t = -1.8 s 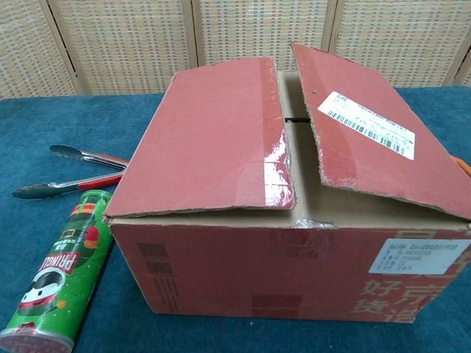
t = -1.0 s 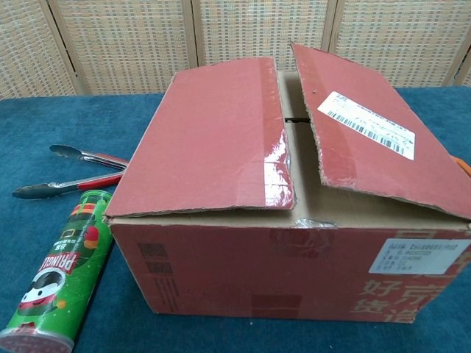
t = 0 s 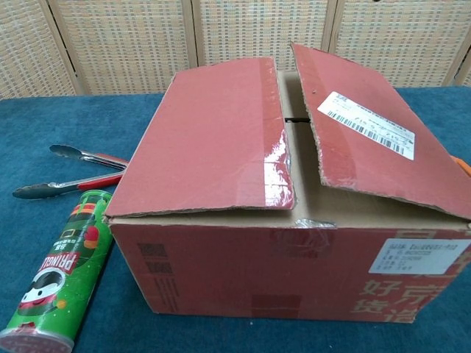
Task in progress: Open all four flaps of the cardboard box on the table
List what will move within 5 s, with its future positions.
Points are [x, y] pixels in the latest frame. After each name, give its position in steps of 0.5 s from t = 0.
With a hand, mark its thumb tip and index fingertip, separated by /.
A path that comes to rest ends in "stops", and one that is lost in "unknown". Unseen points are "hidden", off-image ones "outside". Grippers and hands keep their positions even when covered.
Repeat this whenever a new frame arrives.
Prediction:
right robot hand: outside [366, 0]/[288, 32] [351, 11]/[281, 47] [337, 34]/[279, 73] [341, 43]/[300, 92] [364, 9]/[322, 67] [403, 0]/[361, 18] outside outside outside outside

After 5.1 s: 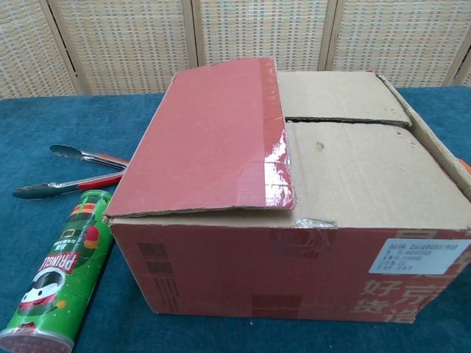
left robot hand: outside outside [144, 24]/[195, 37] [240, 40]/[266, 80] [285, 65]/[299, 98] [288, 81]/[299, 112] [286, 83]/[294, 113] [277, 62]/[287, 97] [266, 43]/[278, 81] [249, 11]/[263, 56] outside

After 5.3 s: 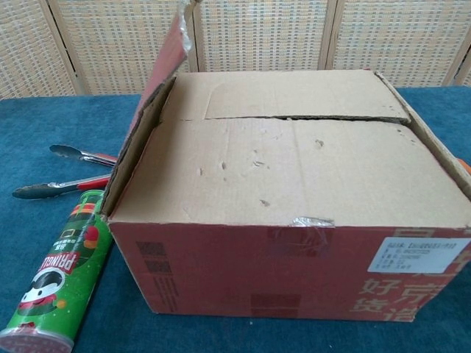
left robot hand: outside outside outside outside [122, 67]/[173, 16] [167, 100]/[210, 40] [198, 122]/[235, 59] [206, 123]/[239, 61] [205, 102]/[237, 34] [197, 46]/[229, 6] [203, 16]/[233, 0]

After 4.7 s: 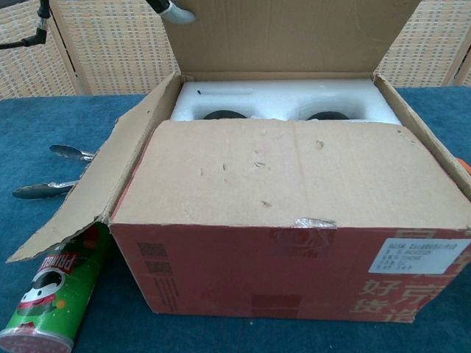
left robot hand: [194, 18]/[224, 0] [207, 16]/[236, 0] [210, 17]/[237, 0] outside [187, 33]/[205, 4] [198, 47]/[185, 65] [199, 85]/[186, 101] [205, 109]/[192, 119] [210, 96]/[196, 114] [206, 41]/[197, 85] [203, 5]/[196, 52]

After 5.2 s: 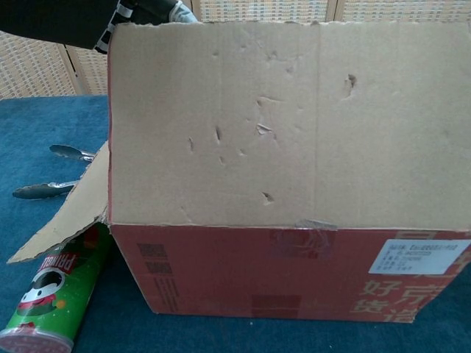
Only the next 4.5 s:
left robot hand: [202, 0]/[195, 40] [191, 0]/[184, 26] outside [109, 53]/[129, 42] [80, 7]/[121, 76] [73, 43]/[96, 73] [58, 68]/[82, 49] [35, 54]/[69, 14] outside outside

